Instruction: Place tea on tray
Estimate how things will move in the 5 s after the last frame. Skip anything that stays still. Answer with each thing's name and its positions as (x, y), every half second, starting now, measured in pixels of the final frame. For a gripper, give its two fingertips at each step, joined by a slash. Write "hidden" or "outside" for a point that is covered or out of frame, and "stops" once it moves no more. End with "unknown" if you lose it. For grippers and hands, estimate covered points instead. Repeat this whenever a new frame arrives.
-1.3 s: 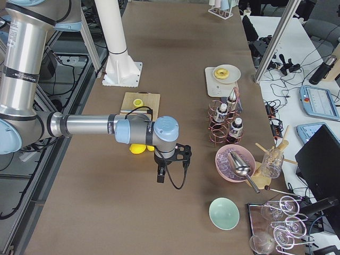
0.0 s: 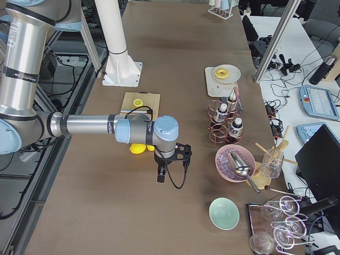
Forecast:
robot's left gripper: outside outside outside outside outside (197, 6)/(193, 9) stops
robot's right gripper: (164, 161)/(161, 179) (164, 161)/(161, 179) (164, 160)/(161, 178) (175, 148)/(176, 165) (199, 120)/(200, 135) (212, 102)/(212, 115) (218, 103)/(218, 116) (221, 104)/(222, 114) (222, 105)/(223, 112) stops

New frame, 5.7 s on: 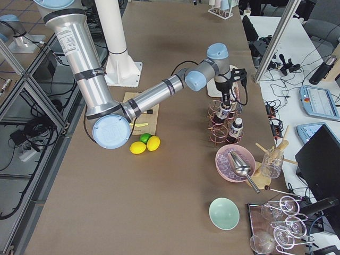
dark tea bottle with white cap: (222, 113) (220, 98) (209, 78) (198, 59) (187, 61) (182, 62) stops
robot's right gripper: (228, 101)/(228, 106) (229, 81)/(229, 85) (221, 55)/(221, 59) (202, 45)/(201, 48) (190, 47)/(189, 50) (184, 48)/(184, 51) (184, 50)/(183, 52) (184, 50)/(183, 53) (185, 48)/(183, 53) (193, 43)/(191, 52) (199, 62)/(198, 71)

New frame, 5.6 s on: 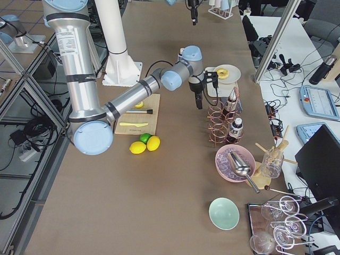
dark tea bottle with white cap: (182, 63) (182, 63) (182, 63) (182, 63) (182, 63) (182, 63) (182, 63) (185, 64) (193, 65) (202, 67) (211, 71)
robot's left gripper: (194, 27)/(192, 29) (186, 36)/(184, 41) (183, 44)/(182, 50) (186, 47)/(184, 54) (181, 52)/(180, 58) (182, 51)/(182, 57) (183, 52)/(182, 56) (184, 52)/(184, 55) (189, 50)/(189, 52) (205, 52)/(205, 55) (220, 58)/(220, 61)
robot's right gripper: (200, 97)/(200, 110) (189, 137)/(191, 153) (179, 160)/(180, 178) (178, 162)/(179, 181) (178, 162)/(179, 180) (179, 161)/(180, 180) (180, 161)/(181, 179) (180, 160)/(181, 179) (180, 160)/(181, 179) (178, 162)/(179, 181) (178, 164)/(177, 182)

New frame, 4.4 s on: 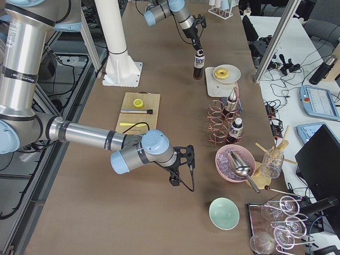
dark tea bottle with white cap: (199, 66) (209, 70) (218, 74) (227, 78) (225, 80) stops
robot's left gripper: (201, 51)/(201, 54) (217, 56)/(218, 59) (227, 61)/(227, 65) (231, 64)/(231, 67) (229, 66)/(229, 69) (229, 67)/(229, 70) (230, 65)/(230, 70) (233, 49)/(233, 56) (223, 27)/(221, 33) (216, 10)/(212, 15) (203, 6)/(200, 12)
robot's right gripper: (179, 162)/(179, 180) (178, 164)/(177, 182) (177, 163)/(176, 181) (178, 163)/(177, 180) (179, 163)/(179, 180) (179, 163)/(179, 181) (179, 163)/(179, 181) (180, 163)/(179, 180) (179, 163)/(178, 181) (176, 168)/(174, 186) (174, 173)/(170, 190)

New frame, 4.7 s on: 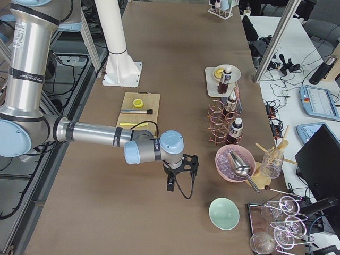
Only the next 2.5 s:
robot's left gripper: (214, 6)/(210, 12) (199, 6)/(196, 11) (191, 3)/(188, 7) (188, 1)/(185, 5) stops
robot's right gripper: (174, 170)/(172, 187) (173, 174)/(170, 192) (171, 175)/(168, 193) (173, 175)/(168, 193) (172, 170)/(166, 188) (170, 169)/(164, 186)

